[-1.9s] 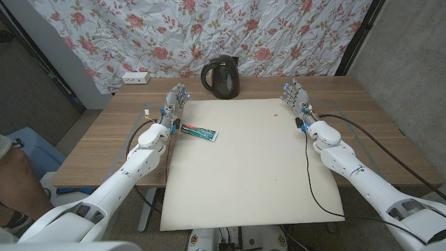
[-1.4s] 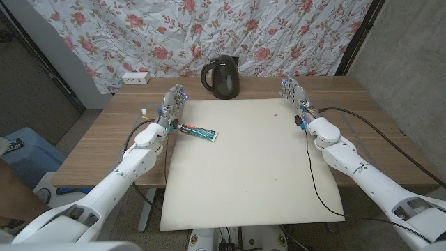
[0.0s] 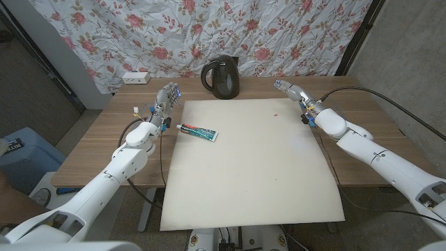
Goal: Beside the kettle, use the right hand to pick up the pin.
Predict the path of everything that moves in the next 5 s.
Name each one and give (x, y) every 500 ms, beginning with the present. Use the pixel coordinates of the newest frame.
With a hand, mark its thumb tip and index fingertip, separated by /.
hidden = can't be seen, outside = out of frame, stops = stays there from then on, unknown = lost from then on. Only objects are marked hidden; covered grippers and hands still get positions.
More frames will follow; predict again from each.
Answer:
left robot hand: (175, 85)/(171, 83) (174, 85)/(170, 83) (171, 85)/(168, 83) (171, 86)/(168, 83) (170, 86)/(167, 84) (169, 86)/(166, 84) (168, 88)/(165, 86) (168, 89)/(165, 87) (169, 91)/(165, 89) stops
right robot hand: (275, 85)/(276, 81) (270, 90)/(272, 82) (270, 97)/(270, 86) (271, 100)/(270, 88) (273, 106)/(270, 92) (276, 111)/(271, 97) (278, 114)/(273, 102) (279, 117)/(273, 106) (279, 118)/(273, 108) stops

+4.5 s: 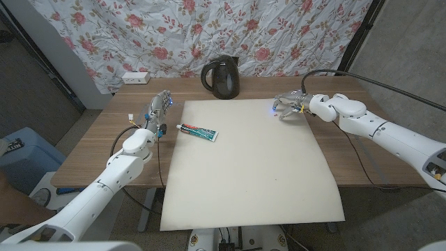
left robot hand: (169, 92)/(165, 90) (169, 94)/(166, 92) (169, 95)/(166, 93) (169, 95)/(165, 93) (169, 96)/(165, 93) (168, 96)/(165, 93) (168, 96)/(165, 93) (170, 95)/(167, 93) (173, 94)/(172, 91) (177, 93)/(177, 89) (184, 93)/(185, 88)
right robot hand: (279, 119)/(273, 109) (279, 119)/(273, 112) (279, 118)/(274, 113) (278, 117)/(274, 114) (278, 116)/(275, 114) (278, 116)/(275, 115) (278, 116)/(275, 115) (278, 115)/(275, 114) (278, 113)/(276, 111) (278, 110)/(276, 108) (278, 108)/(276, 106)

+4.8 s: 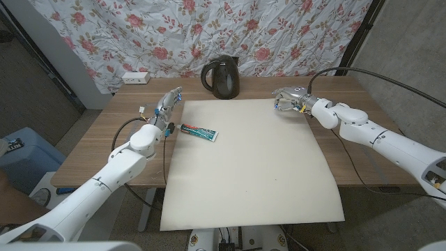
small red pin: (277, 108) (276, 106) (276, 105) (275, 103) (275, 100) (274, 100) (272, 99) (269, 98) (266, 100) (261, 101) (257, 103)
left robot hand: (180, 93)/(180, 88) (191, 93)/(191, 88) (203, 93)/(201, 88) (214, 97)/(212, 92) (224, 103)/(222, 98) (233, 112)/(231, 105) (239, 118)/(236, 111) (241, 124)/(239, 117) (242, 129)/(240, 122) (241, 131)/(240, 125) (241, 132)/(240, 126)
right robot hand: (278, 109)/(276, 107) (277, 107)/(275, 105) (277, 105)/(275, 103) (276, 103)/(275, 101) (276, 101)/(275, 99) (275, 100)/(274, 98) (273, 100)/(272, 98) (271, 99)/(269, 97) (268, 100)/(265, 98) (264, 102)/(261, 99) (260, 103)/(257, 101)

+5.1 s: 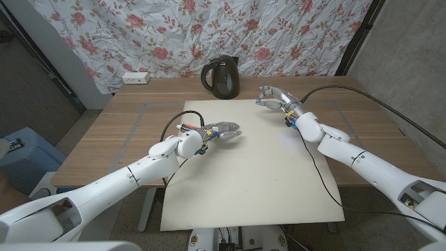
small red pin: (256, 103) (253, 107) (252, 111) (251, 115) (251, 118) (251, 121) (251, 123) stops
right robot hand: (259, 104)/(256, 102) (254, 107)/(253, 105) (253, 111)/(252, 109) (253, 115)/(251, 113) (252, 118)/(251, 116) (252, 121)/(251, 119) (252, 123)/(251, 121) stops

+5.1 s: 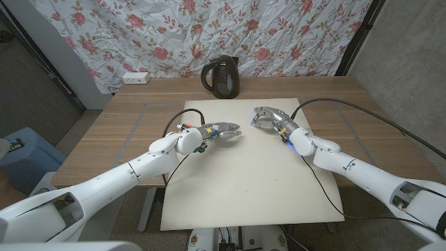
left robot hand: (242, 132)/(240, 126) (240, 132)/(239, 126) (240, 133)/(238, 127) (239, 133)/(238, 127) (239, 133)/(238, 127) (238, 132)/(237, 127) (237, 132)/(236, 126) (237, 130)/(236, 124) (236, 127)/(235, 122) (230, 121)/(228, 116) (222, 114)/(220, 109)
right robot hand: (254, 125)/(252, 123) (254, 125)/(252, 123) (254, 125)/(252, 123) (253, 125)/(251, 123) (251, 126)/(251, 122) (250, 126)/(250, 120) (248, 127)/(249, 118) (248, 126)/(248, 115) (247, 125)/(248, 113) (249, 120)/(250, 109) (251, 114)/(253, 105)

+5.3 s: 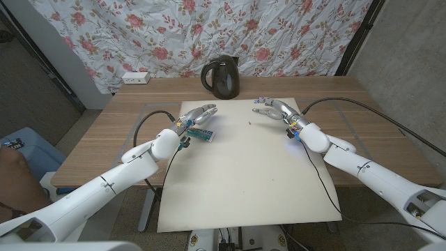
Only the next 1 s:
left robot hand: (217, 109)/(215, 105) (207, 105)/(205, 101) (197, 100)/(194, 97)
right robot hand: (252, 110)/(254, 102) (256, 105)/(258, 98) (260, 99)/(262, 94)

